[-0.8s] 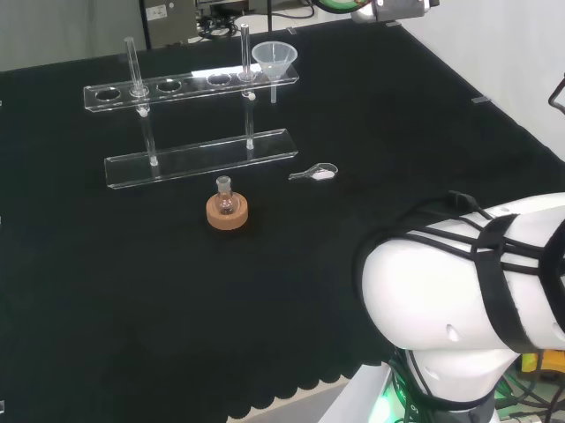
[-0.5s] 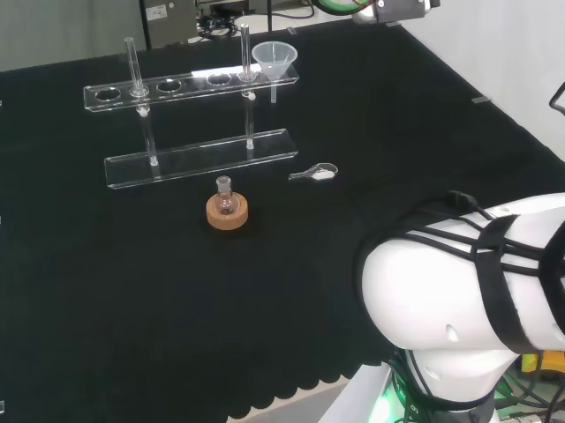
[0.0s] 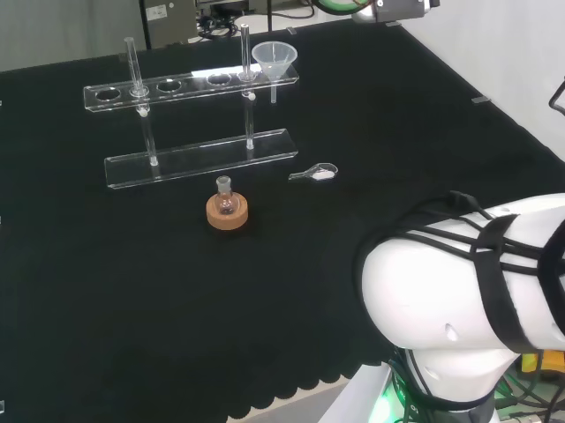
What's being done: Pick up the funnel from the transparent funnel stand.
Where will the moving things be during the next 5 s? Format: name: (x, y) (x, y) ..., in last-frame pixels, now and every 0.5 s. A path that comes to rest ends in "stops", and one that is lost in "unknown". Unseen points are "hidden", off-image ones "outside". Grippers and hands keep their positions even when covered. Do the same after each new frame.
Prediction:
robot's hand: outside outside outside (342, 13) (331, 11) (313, 12) (294, 16) (281, 23) (277, 29) (271, 41) (269, 48)

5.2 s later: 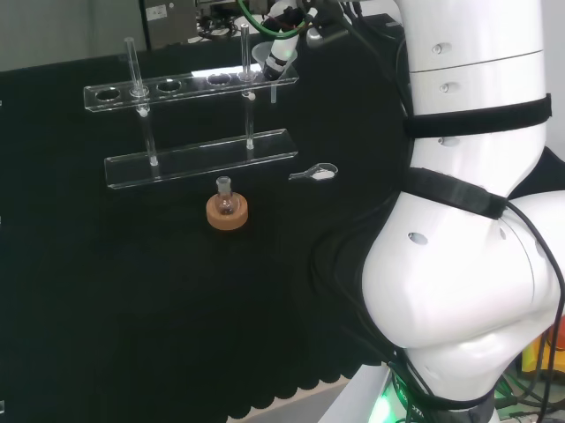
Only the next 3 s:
translucent plastic funnel: (275, 64) (275, 64) (275, 64) (275, 64) (275, 64) (275, 61) (275, 47)
robot's hand: (271, 52) (268, 55) (276, 57) (279, 57) (279, 58) (279, 63) (279, 50)

